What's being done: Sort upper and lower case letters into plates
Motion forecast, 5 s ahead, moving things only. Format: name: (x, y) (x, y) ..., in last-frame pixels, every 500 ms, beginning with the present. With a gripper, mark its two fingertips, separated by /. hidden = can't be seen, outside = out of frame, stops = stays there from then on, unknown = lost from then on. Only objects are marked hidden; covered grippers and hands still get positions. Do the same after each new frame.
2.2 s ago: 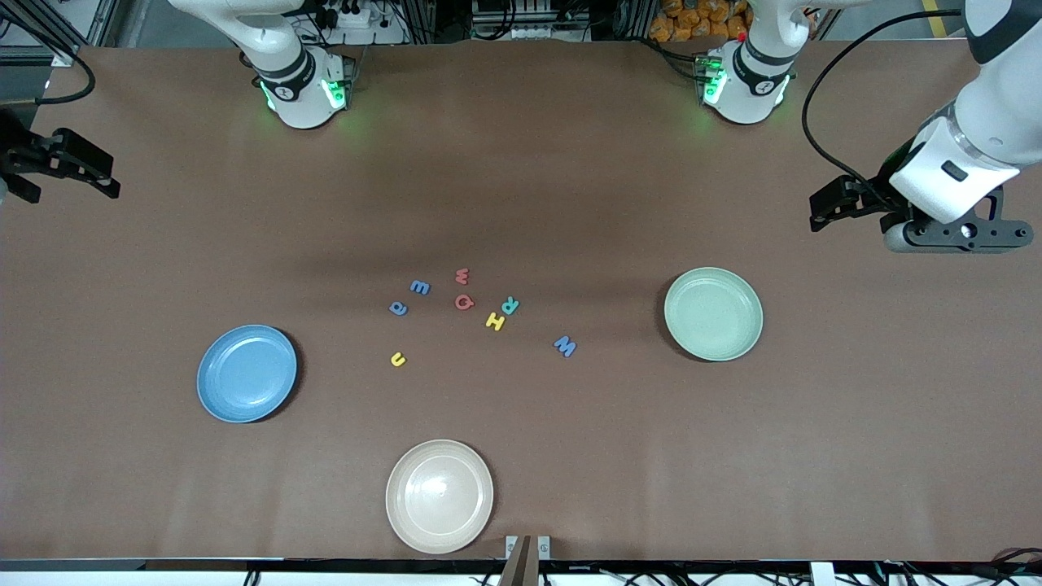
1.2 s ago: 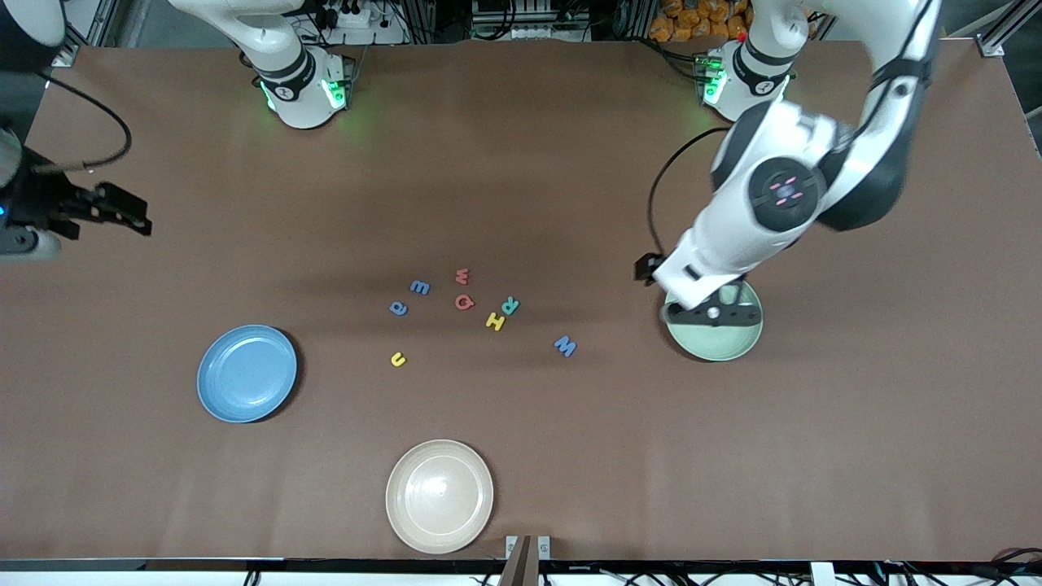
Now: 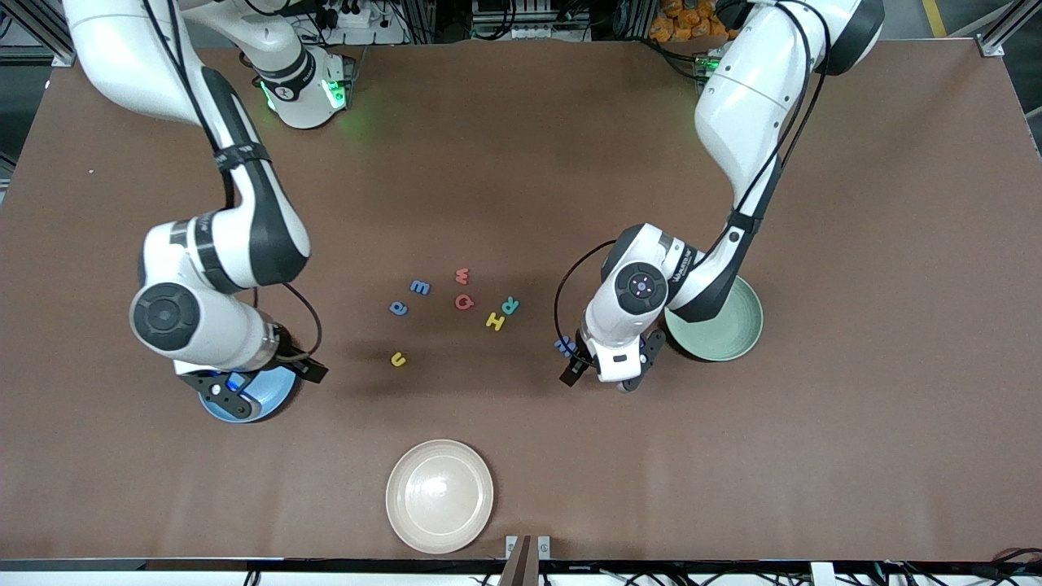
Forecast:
robot's left gripper: (568, 376)/(591, 341) (556, 371)/(581, 339) (552, 367)/(577, 337) (553, 363)/(572, 339) (554, 360)/(568, 344) (555, 359)/(566, 345) (555, 359)/(566, 346) (555, 359)/(566, 345) (557, 359)/(568, 346) (573, 364)/(583, 351) (584, 364)/(595, 351)
robot's right gripper: (278, 341)/(318, 368) (350, 353)/(380, 387) (381, 358)/(406, 392) (383, 345)/(406, 377) (383, 344)/(407, 375) (387, 342)/(412, 373) (389, 350)/(405, 368) (393, 355)/(400, 363) (364, 368)/(372, 377) (316, 377)/(325, 384) (279, 370)/(292, 374)

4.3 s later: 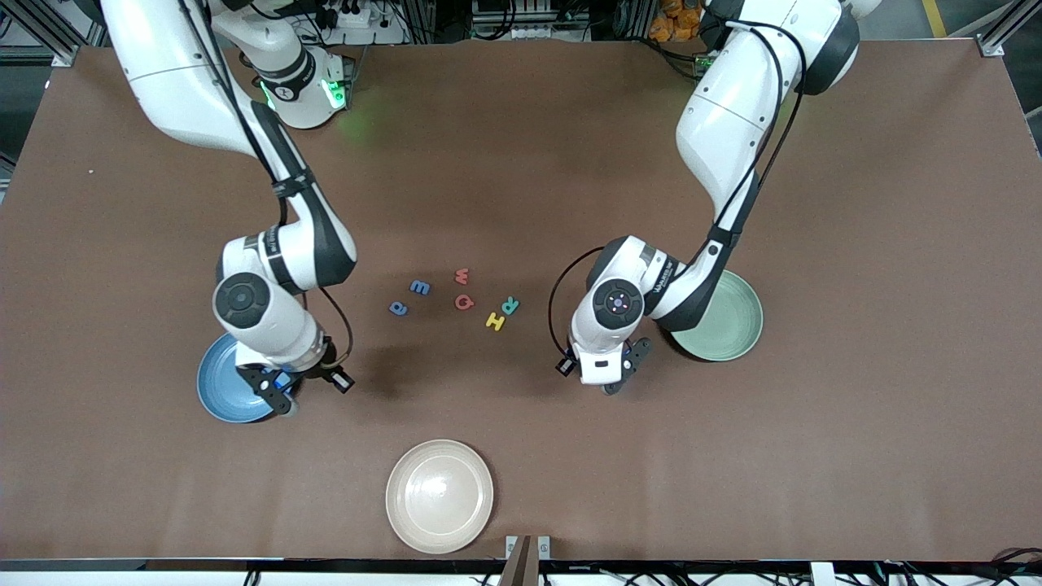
blue capital M: hidden hidden hidden hidden (673, 337) hidden hidden hidden (689, 314) stops
robot's left gripper: (569, 362)/(579, 350) (578, 363)/(588, 350) (596, 364)/(607, 351) (635, 357)/(648, 345) (672, 341)/(686, 331) (686, 325)/(700, 316) (681, 323)/(707, 307) (646, 322)/(680, 296) (550, 301)/(580, 271) (529, 301)/(570, 292) (516, 293)/(552, 317)
robot's right gripper: (336, 374)/(345, 382) (294, 376)/(306, 381) (251, 367)/(264, 369) (214, 370)/(229, 369) (220, 384)/(234, 381) (239, 377)/(253, 374) (225, 382)/(237, 379) (231, 378)/(258, 372) (238, 384)/(283, 369) (264, 375)/(310, 361) (266, 364)/(314, 352)

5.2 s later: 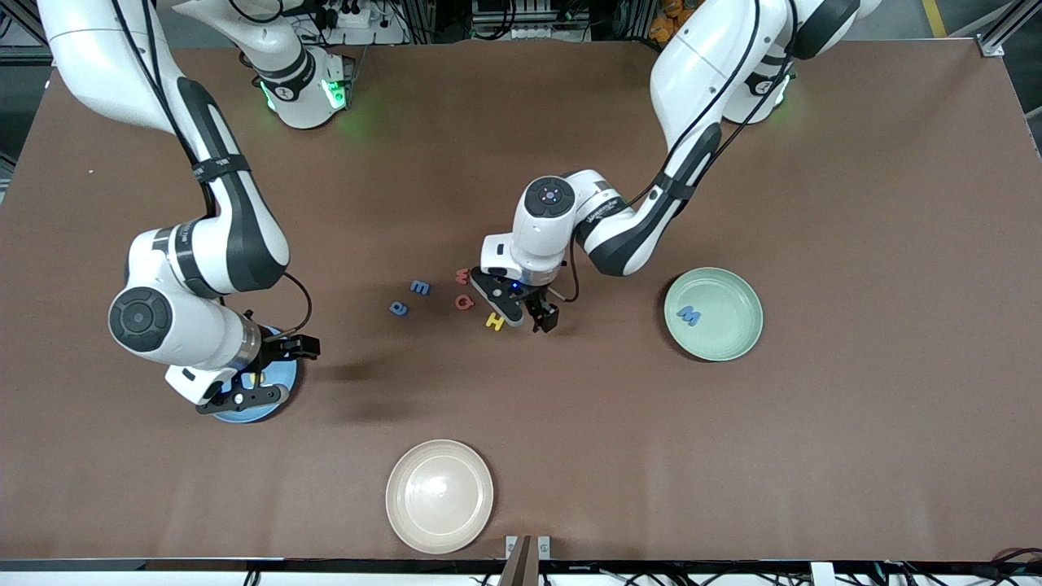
teal letter R: hidden (510, 304) (510, 304) (510, 304) hidden hidden hidden hidden (552, 319) hidden hidden
robot's left gripper: (506, 298)/(535, 328) (492, 286)/(518, 316) (502, 294)/(529, 322) (500, 299)/(518, 316) (502, 302)/(514, 313) (502, 303)/(513, 313) (503, 305)/(512, 313) (511, 306)/(520, 314) (567, 313)/(577, 322) (665, 311)/(675, 319) (695, 291)/(718, 309)
robot's right gripper: (265, 362)/(313, 354) (253, 358)/(301, 357) (254, 357)/(301, 356) (255, 358)/(302, 357) (258, 357)/(305, 357) (283, 355)/(330, 358) (315, 337)/(359, 343) (347, 307)/(386, 321) (363, 299)/(397, 319) (384, 298)/(418, 316) (383, 298)/(418, 315)

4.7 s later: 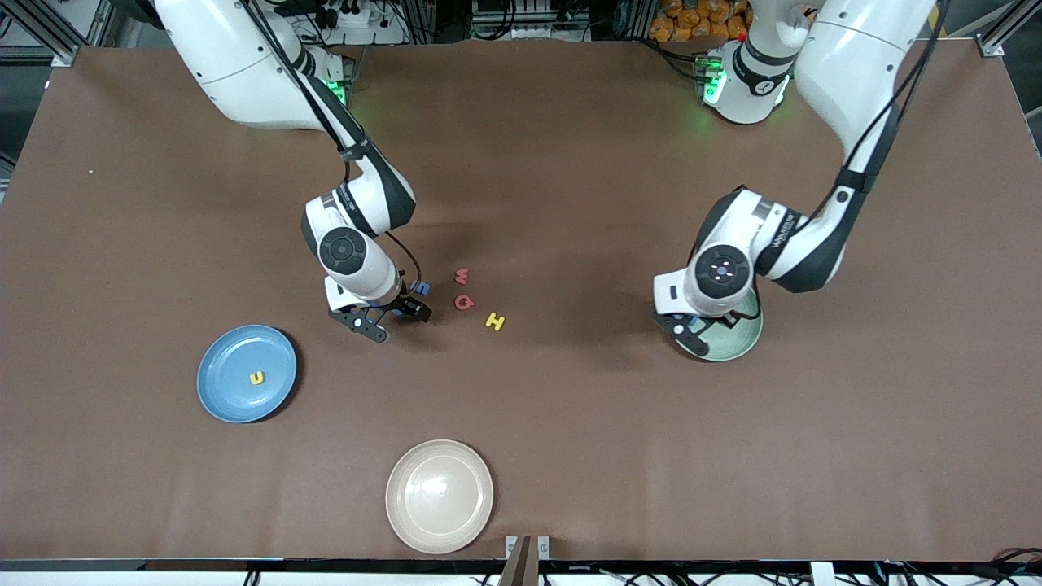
robot's left gripper: (696, 302)/(707, 311) (687, 286)/(720, 311) (648, 289)/(685, 313) (566, 295)/(604, 316) (502, 307)/(541, 326) (473, 306)/(510, 323) (479, 315)/(512, 329) (485, 322)/(500, 329) (485, 323)/(498, 329) (510, 339)/(524, 345) (574, 344)/(588, 351)
robot's right gripper: (385, 297)/(420, 315) (382, 299)/(417, 315) (389, 307)/(406, 315) (390, 309)/(404, 315) (354, 331)/(370, 336) (261, 359)/(279, 362) (224, 365)/(242, 368) (202, 361)/(245, 370) (239, 359)/(282, 365) (297, 340)/(340, 343) (346, 310)/(387, 322)

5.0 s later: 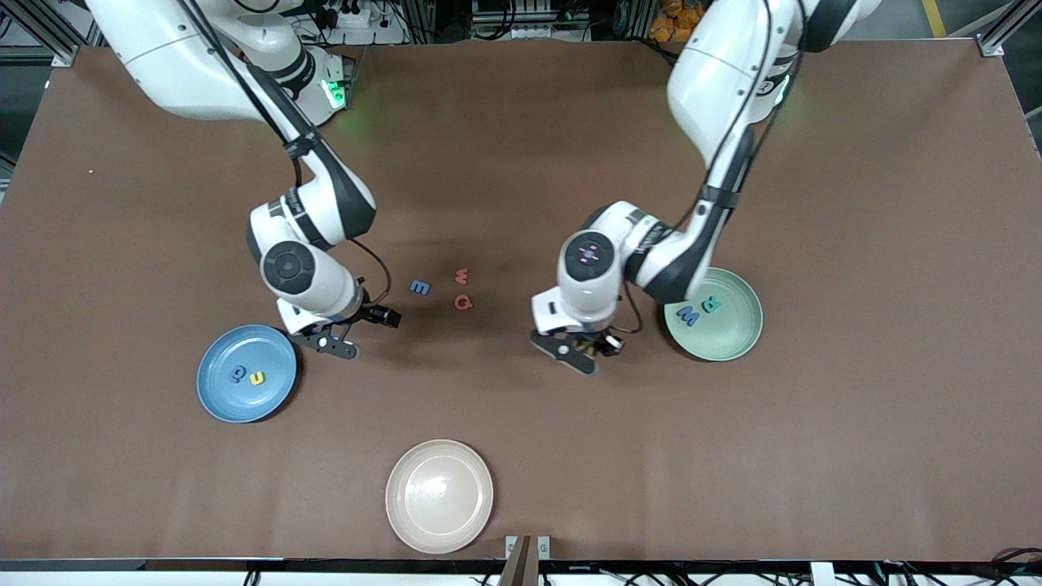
blue lowercase m: (420, 286) (420, 286) (420, 286) (420, 286) (420, 286) hidden hidden hidden hidden hidden (274, 360)
robot's left gripper: (581, 344)/(595, 352) (694, 334)/(708, 344) (717, 317)/(731, 328) (689, 306)/(724, 332) (629, 302)/(667, 325) (589, 301)/(627, 321) (528, 302)/(568, 319) (489, 303)/(530, 318) (454, 298)/(495, 310) (442, 295)/(483, 307) (446, 298)/(485, 309)
robot's right gripper: (350, 308)/(390, 320) (380, 284)/(416, 300) (397, 274)/(434, 287) (399, 277)/(436, 289) (400, 278)/(437, 290) (412, 285)/(430, 290) (411, 291)/(427, 296) (349, 324)/(366, 329) (265, 345)/(283, 349) (242, 346)/(265, 350) (227, 342)/(270, 351)

